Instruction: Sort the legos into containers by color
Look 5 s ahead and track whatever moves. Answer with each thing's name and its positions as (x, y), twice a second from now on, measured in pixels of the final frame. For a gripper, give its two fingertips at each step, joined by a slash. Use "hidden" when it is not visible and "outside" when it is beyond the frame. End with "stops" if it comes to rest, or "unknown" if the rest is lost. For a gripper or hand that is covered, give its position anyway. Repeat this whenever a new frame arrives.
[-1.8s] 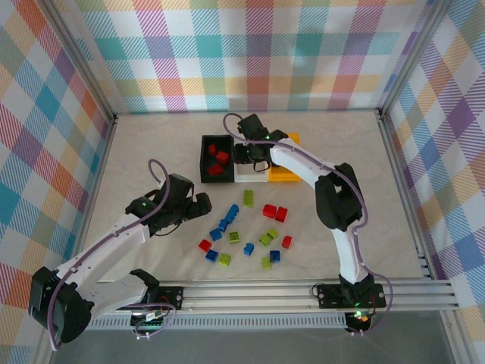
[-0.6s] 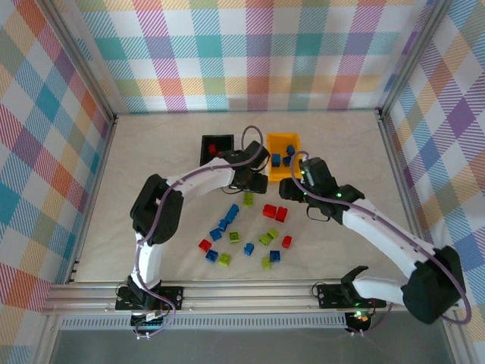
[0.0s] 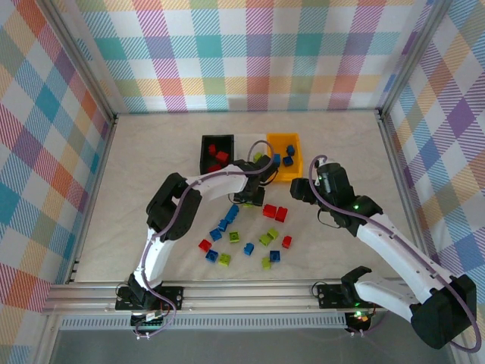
long green brick: (249, 198) (249, 199) (247, 182) (245, 164) (245, 161) (245, 161) (245, 161) (245, 161) (245, 160) (244, 155) (244, 155)
square green brick: (234, 237) (234, 237) (234, 237) (234, 237) (234, 237) (234, 237) hidden hidden hidden (261, 170) (260, 171)
robot's left gripper: (243, 199)/(256, 201) (247, 200)/(255, 202) (247, 185)/(254, 186) (241, 150)/(255, 149) (224, 155)/(252, 152) (171, 194)/(199, 186) (165, 196)/(193, 186) (165, 198)/(193, 189) (170, 203)/(198, 194) stops
robot's right gripper: (296, 183)/(315, 186) (296, 183)/(315, 185) (296, 182)/(315, 185) (292, 184)/(313, 187) (257, 221)/(274, 216) (226, 237)/(243, 226) (227, 239)/(240, 231) (235, 230)/(243, 226) (242, 157)/(251, 156) (241, 154)/(258, 155) (238, 228)/(256, 220)

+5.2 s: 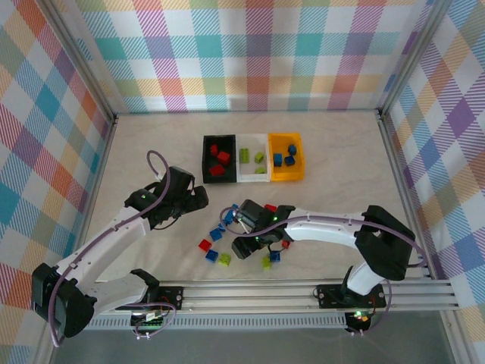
long blue brick: (232, 213) (232, 213) (232, 213) (232, 213) (232, 213) (232, 213) (242, 201) (255, 185) (268, 169) (286, 158) (288, 159)
robot's left gripper: (172, 205)/(200, 196) (173, 205)/(200, 197) (174, 206)/(201, 198) (181, 207)/(207, 200) (186, 209)/(212, 203) (220, 203)/(238, 205) (227, 211)/(235, 213) (232, 209)/(238, 210) (267, 164)/(273, 164) (281, 150)/(292, 150) (267, 154)/(293, 153)
robot's right gripper: (239, 249)/(256, 238) (243, 251)/(255, 242) (249, 233)/(256, 229) (278, 160)/(286, 160) (273, 151)/(291, 154) (279, 171)/(298, 174) (289, 169)/(308, 173) (292, 171)/(312, 176) (299, 179)/(319, 184) (301, 182)/(322, 188) (292, 189)/(312, 193)

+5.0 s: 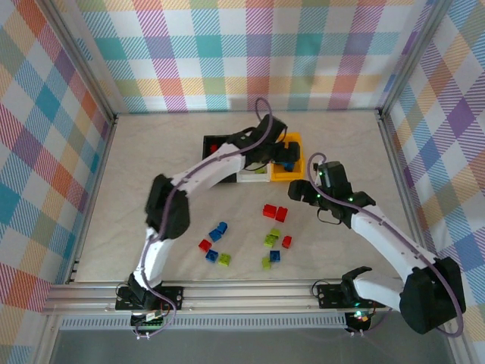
large red brick: (281, 215) (281, 215) hidden hidden hidden hidden (214, 165) (214, 165) (214, 165) (214, 165) hidden
robot's left gripper: (268, 153)/(294, 153) (221, 187)/(248, 187) (203, 193)/(231, 191) (198, 193)/(227, 191) (183, 199)/(212, 195) (178, 208)/(207, 205) (188, 208)/(217, 206) (241, 201)/(266, 204) (259, 207)/(278, 212) (262, 208)/(273, 211) (248, 198)/(259, 199)
robot's right gripper: (292, 188)/(312, 193) (275, 214)/(294, 213) (272, 216)/(288, 214) (276, 215)/(285, 214) (245, 174)/(253, 173) (215, 152)/(228, 151) (229, 155)/(246, 154) (285, 184)/(304, 187) (298, 189)/(318, 194) stops

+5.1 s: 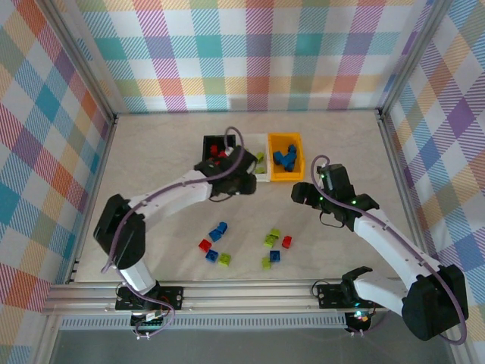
small red brick: (286, 242) (286, 242) (286, 242) hidden hidden hidden hidden (217, 159) stops
robot's left gripper: (239, 184)/(250, 185) (214, 155)/(225, 153) (211, 149)/(237, 144) (205, 193)/(231, 189) (196, 200)/(223, 196) (193, 200)/(221, 196) (177, 207)/(205, 203) (176, 215)/(204, 211) (190, 218)/(217, 216) (214, 221)/(230, 223) (221, 225)/(227, 226)
robot's right gripper: (296, 191)/(315, 196) (295, 192)/(314, 197) (292, 201)/(311, 205) (276, 242)/(295, 241) (282, 242)/(294, 242) (283, 235)/(289, 234) (231, 173)/(236, 173) (213, 146)/(227, 145) (231, 160)/(247, 159) (259, 184)/(276, 183) (268, 180)/(286, 180)

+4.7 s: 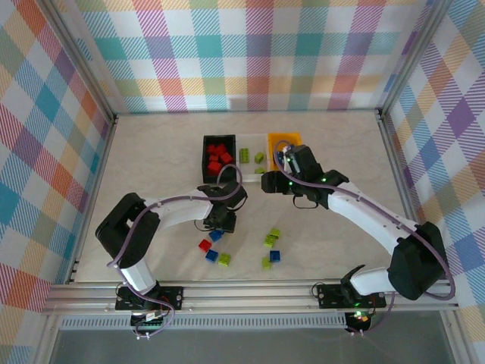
small blue brick: (222, 227) hidden hidden (283, 169) (283, 170) (283, 170) (283, 170) (283, 170) (283, 170) hidden (283, 170)
small green brick: (274, 233) (274, 233) (274, 233) (274, 233) (274, 233) hidden hidden hidden hidden hidden (255, 164)
robot's left gripper: (216, 225)/(228, 227) (227, 219)/(233, 220) (275, 164)/(281, 164) (277, 150)/(291, 151) (261, 157)/(287, 157) (218, 192)/(246, 192) (208, 199)/(236, 198) (208, 200)/(235, 199) (207, 201)/(234, 200) (204, 205)/(232, 204) (206, 207)/(234, 207)
robot's right gripper: (265, 182)/(282, 182) (273, 184)/(291, 185) (285, 194)/(303, 196) (287, 198)/(306, 200) (278, 208)/(298, 209) (267, 234)/(285, 233) (268, 235)/(282, 234) (267, 232)/(276, 231) (266, 219)/(275, 218) (252, 161)/(261, 161) (251, 156)/(268, 158)

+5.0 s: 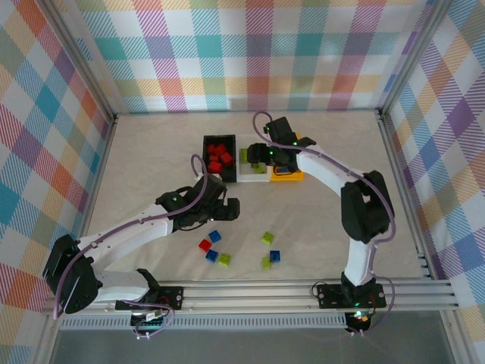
square green brick: (268, 238) (268, 238) hidden hidden hidden (258, 162) stops
robot's left gripper: (206, 207)/(234, 207) (250, 220)/(271, 229) (260, 236)/(273, 244) (260, 233)/(267, 237) (248, 158)/(256, 158) (249, 151)/(264, 152) (221, 157)/(249, 156) (171, 182)/(200, 176) (166, 181)/(195, 174) (167, 183)/(196, 175) (175, 189)/(203, 182)
robot's right gripper: (251, 156)/(268, 158) (279, 186)/(297, 188) (290, 189)/(309, 192) (291, 190)/(311, 193) (291, 190)/(311, 194) (291, 192)/(310, 196) (259, 225)/(277, 220) (222, 266)/(236, 251) (219, 267)/(229, 251) (223, 261)/(227, 254) (241, 204)/(247, 200)

